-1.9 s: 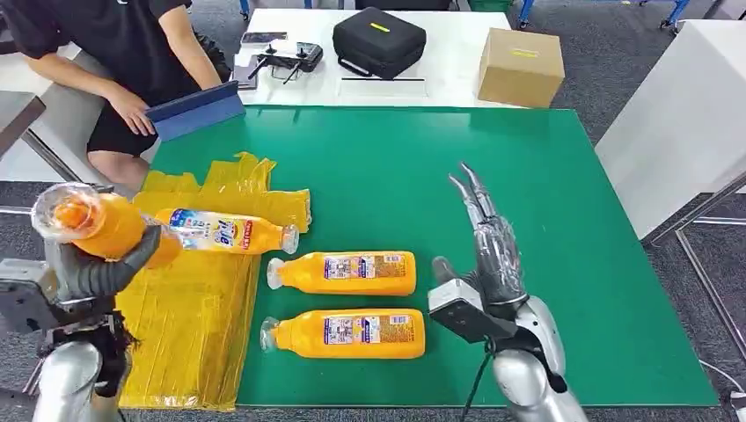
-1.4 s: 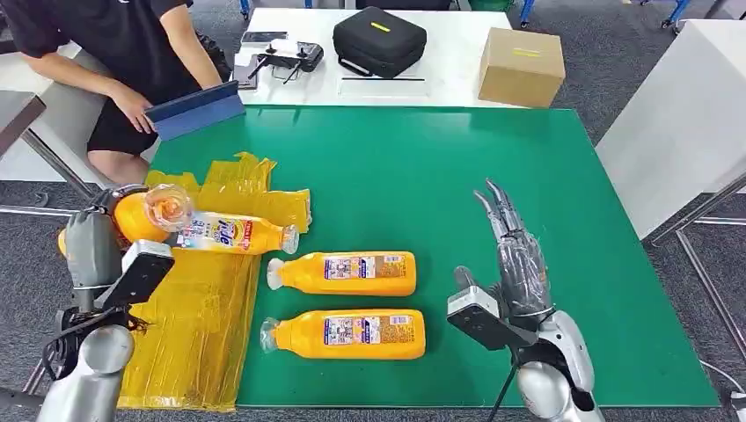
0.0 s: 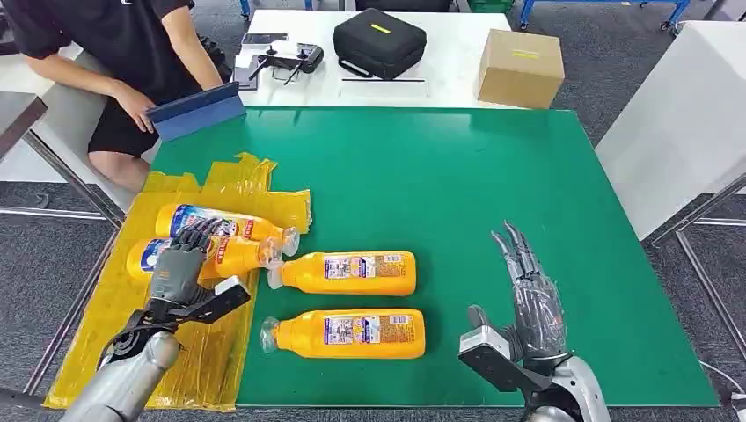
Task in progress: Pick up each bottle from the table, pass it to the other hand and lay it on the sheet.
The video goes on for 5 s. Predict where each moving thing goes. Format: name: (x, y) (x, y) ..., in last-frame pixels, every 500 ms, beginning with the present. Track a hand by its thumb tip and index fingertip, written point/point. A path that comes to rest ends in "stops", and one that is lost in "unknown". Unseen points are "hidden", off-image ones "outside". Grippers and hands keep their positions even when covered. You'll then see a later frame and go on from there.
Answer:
orange detergent bottle: (347, 333) (347, 333) (347, 333) (347, 333) (347, 333) (347, 333) (347, 333) (346, 331) (345, 330) (328, 332) (316, 331)
left robot hand: (212, 270)/(221, 220) (207, 272)/(213, 218) (138, 254)/(145, 192) (91, 240)/(105, 173) (84, 241)/(105, 175) (82, 249)/(103, 184) (83, 252)/(106, 188) (86, 246)/(110, 182) stops
right robot hand: (474, 308)/(492, 232) (468, 303)/(485, 230) (437, 318)/(451, 245) (398, 347)/(402, 270) (378, 371)/(375, 291) (383, 379)/(377, 301) (390, 376)/(378, 302) (384, 366)/(377, 296) (379, 356)/(377, 290) (359, 361)/(356, 294) (347, 364)/(340, 302)
person's hand: (155, 107)/(155, 131) (155, 107)/(155, 131) (155, 107)/(155, 131) (155, 107)/(155, 131) (155, 107)/(155, 131) (158, 106)/(157, 128) (159, 101)/(157, 119) (152, 94)/(150, 109) (145, 87)/(143, 99) (149, 52)/(152, 63) (145, 55)/(150, 66)

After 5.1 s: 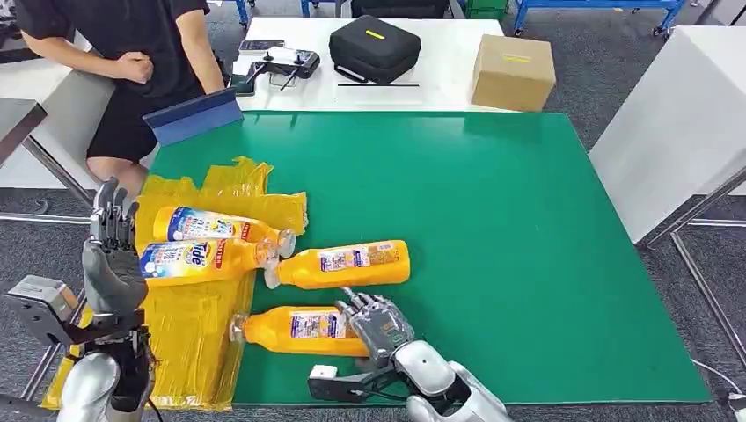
orange detergent bottle: (315, 331) (316, 331) (323, 334) (349, 297) (367, 270) (338, 192) (266, 164) (227, 213) (213, 199) (209, 210) (206, 230)
left robot hand: (90, 242)/(111, 180) (74, 256)/(93, 187) (65, 265)/(83, 196) (64, 275)/(82, 206) (65, 277)/(83, 210) (105, 275)/(139, 213) (160, 277)/(184, 217) (218, 272)/(191, 235) (231, 244)/(191, 222) (230, 238)/(193, 219) (224, 236)/(196, 211)
right robot hand: (345, 365)/(337, 303) (348, 363)/(338, 304) (358, 365)/(346, 307) (395, 343)/(385, 274) (413, 321)/(407, 248) (381, 255)/(381, 180) (324, 227)/(315, 155) (286, 259)/(282, 200) (261, 252)/(263, 195) (255, 259)/(259, 203) (251, 276)/(256, 220)
person's hand: (145, 56)/(149, 66) (145, 56)/(150, 66) (141, 62)/(145, 73) (140, 61)/(145, 72) (152, 49)/(156, 60) (154, 48)/(158, 57) (134, 56)/(140, 66) (148, 40)/(153, 50) (142, 44)/(148, 55) (146, 81)/(147, 96) (147, 106)/(148, 124)

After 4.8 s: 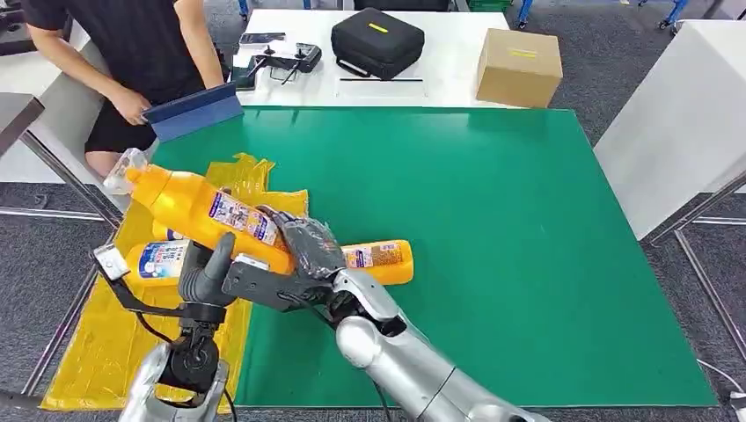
orange detergent bottle: (206, 217) (206, 249) (213, 249) (228, 261) (233, 260) (235, 256) (236, 239) (244, 219) (254, 205) stops
left robot hand: (230, 234)/(194, 217) (216, 239)/(200, 203) (202, 228)/(186, 192) (185, 215)/(170, 203) (185, 215)/(176, 184) (161, 205)/(177, 168) (190, 213)/(209, 177) (218, 218)/(236, 193) (226, 215)/(247, 203) (214, 208)/(249, 189) (214, 203)/(253, 181)
right robot hand: (252, 263)/(256, 207) (251, 295)/(254, 238) (254, 296)/(262, 242) (261, 308)/(272, 256) (265, 305)/(273, 255) (267, 298)/(272, 248) (270, 281)/(277, 231) (279, 262)/(286, 211) (289, 251)/(295, 199) (286, 252)/(295, 204) (283, 251)/(292, 205)
person's hand: (148, 104)/(147, 120) (145, 108)/(149, 129) (142, 113)/(149, 131) (138, 115)/(145, 133) (135, 119)/(142, 139) (132, 121)/(138, 141) (133, 122)/(140, 142) (135, 122)/(142, 142) stops

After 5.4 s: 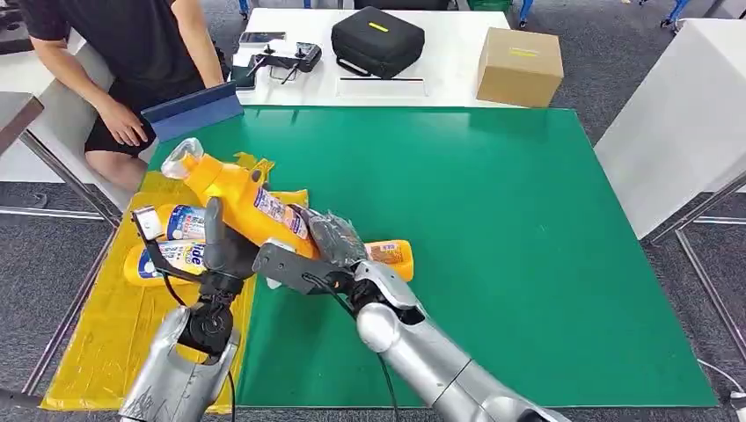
orange detergent bottle: (198, 259) (198, 259) (198, 259) (198, 259) (198, 259) (198, 259) (198, 259) (198, 259) (193, 260) (184, 262) (182, 263)
orange detergent bottle: (247, 205) (257, 209) (260, 212) (255, 213) (248, 220) (240, 233) (237, 233) (237, 227) (222, 222) (172, 174) (157, 105)
left robot hand: (214, 199)/(256, 175) (244, 208)/(252, 182) (260, 213)/(248, 185) (256, 211)/(245, 182) (251, 214)/(241, 183) (244, 226)/(234, 192) (242, 226)/(232, 190) (242, 220)/(234, 182) (225, 213)/(211, 174) (184, 163)/(152, 130) (182, 105)/(148, 75)
right robot hand: (280, 249)/(290, 205) (288, 255)/(300, 209) (292, 258)/(303, 212) (286, 260)/(298, 215) (281, 266)/(292, 221) (274, 278)/(284, 230) (268, 279)/(274, 224) (264, 273)/(267, 213) (294, 268)/(298, 207) (346, 265)/(351, 200) (358, 260)/(359, 194)

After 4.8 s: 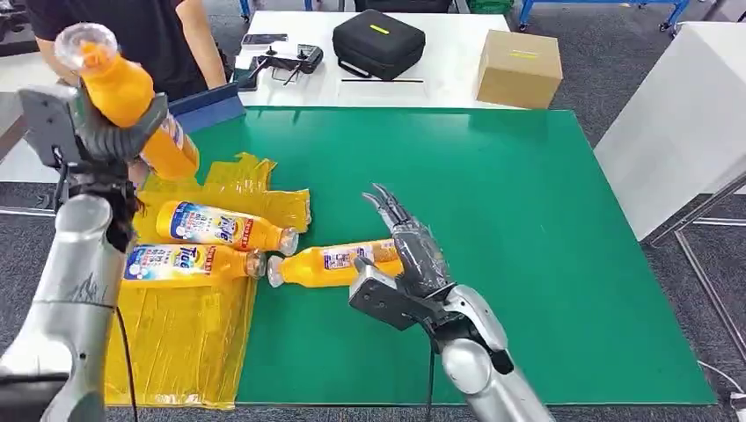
orange detergent bottle: (133, 106) (194, 103) (201, 165) (230, 169) (267, 139) (271, 134) (275, 129) stops
left robot hand: (162, 97)/(117, 77) (212, 117)/(196, 71) (227, 177)/(225, 126) (226, 191)/(230, 134) (198, 185)/(204, 121) (102, 223)/(118, 158) (23, 261)/(48, 192) (22, 267)/(46, 197) (24, 260)/(49, 190) (29, 256)/(53, 188) (30, 256)/(55, 189)
right robot hand: (358, 261)/(362, 195) (358, 258)/(354, 192) (351, 260)/(346, 196) (345, 262)/(341, 200) (348, 270)/(349, 210) (389, 303)/(395, 238) (422, 330)/(431, 260) (399, 289)/(405, 216) (376, 283)/(381, 215) (368, 285)/(370, 223) (364, 287)/(363, 229)

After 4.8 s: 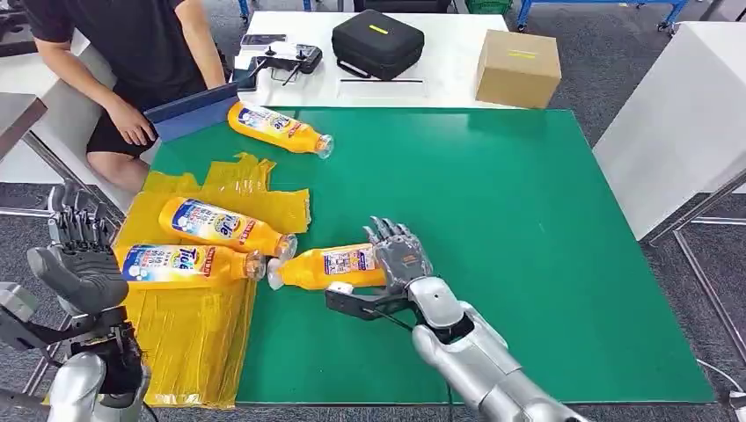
orange detergent bottle: (344, 266) (344, 266) (344, 266) (344, 266) (344, 265) (335, 261) (349, 239) (364, 204) (313, 189) (225, 190) (225, 196)
left robot hand: (31, 254)/(56, 188) (28, 260)/(53, 192) (24, 265)/(50, 196) (17, 273)/(44, 203) (5, 280)/(32, 207) (1, 285)/(28, 211) (0, 295)/(21, 223) (7, 297)/(30, 226) (80, 270)/(85, 210) (194, 230)/(162, 187) (210, 220)/(171, 191)
right robot hand: (364, 287)/(364, 227) (364, 287)/(363, 231) (364, 288)/(362, 235) (364, 288)/(362, 238) (365, 286)/(362, 239) (362, 282)/(357, 234) (383, 267)/(375, 211) (407, 241)/(394, 179) (360, 230)/(353, 172) (270, 230)/(276, 180) (268, 240)/(276, 187)

